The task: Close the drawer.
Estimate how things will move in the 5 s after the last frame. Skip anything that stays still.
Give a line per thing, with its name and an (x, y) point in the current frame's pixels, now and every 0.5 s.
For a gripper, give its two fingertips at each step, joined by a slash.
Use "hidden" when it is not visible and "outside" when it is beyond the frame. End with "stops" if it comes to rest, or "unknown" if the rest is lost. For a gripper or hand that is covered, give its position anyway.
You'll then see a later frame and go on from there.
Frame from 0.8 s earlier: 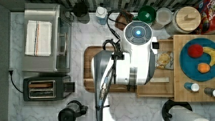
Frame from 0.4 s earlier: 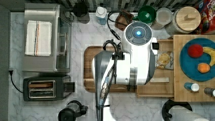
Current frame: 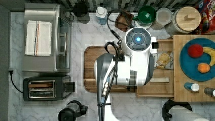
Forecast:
wooden drawer with black handle: (156, 68) (156, 68) (156, 68) (156, 68) (156, 68) (156, 68) (157, 68) (163, 68) (176, 68) (185, 68) (191, 68)
small bag of chips: (160, 60) (160, 60) (160, 60) (160, 60) (160, 60) (160, 60) (161, 60) (168, 60) (174, 60) hidden hidden
pale rectangular bar: (159, 80) (159, 80) (159, 80) (159, 80) (159, 80) (159, 80) (161, 80) (167, 80) (173, 80) hidden hidden
gripper: (133, 55)/(127, 50) (132, 64)/(117, 58) (121, 64)/(114, 62) (115, 61)/(112, 61) (116, 64)/(114, 64) (124, 67)/(121, 67) (126, 66)/(124, 66) (134, 66)/(131, 66) (146, 65)/(144, 66) (163, 65)/(160, 66) (163, 65)/(160, 65)

